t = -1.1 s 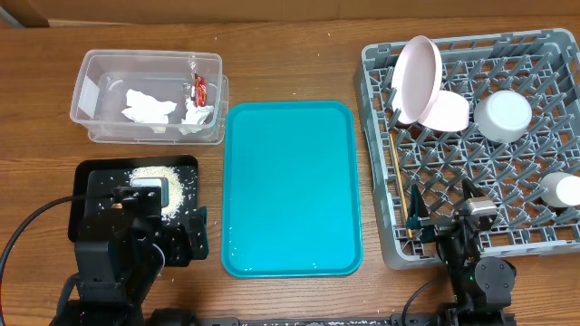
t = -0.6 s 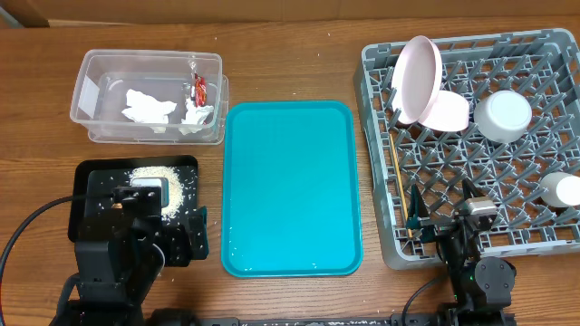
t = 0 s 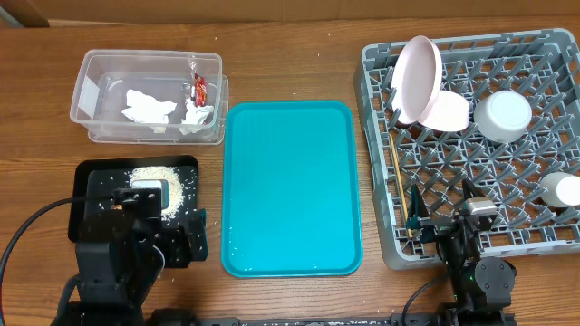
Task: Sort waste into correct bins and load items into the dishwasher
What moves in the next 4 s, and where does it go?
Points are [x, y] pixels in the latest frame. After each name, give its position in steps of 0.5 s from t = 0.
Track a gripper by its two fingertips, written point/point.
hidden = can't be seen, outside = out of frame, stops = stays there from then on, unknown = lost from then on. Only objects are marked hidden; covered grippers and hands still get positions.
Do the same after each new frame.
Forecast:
robot's left gripper: [149, 212]/[203, 212] [159, 207]/[209, 207] [158, 185]/[208, 188] [163, 191]/[211, 193] stops

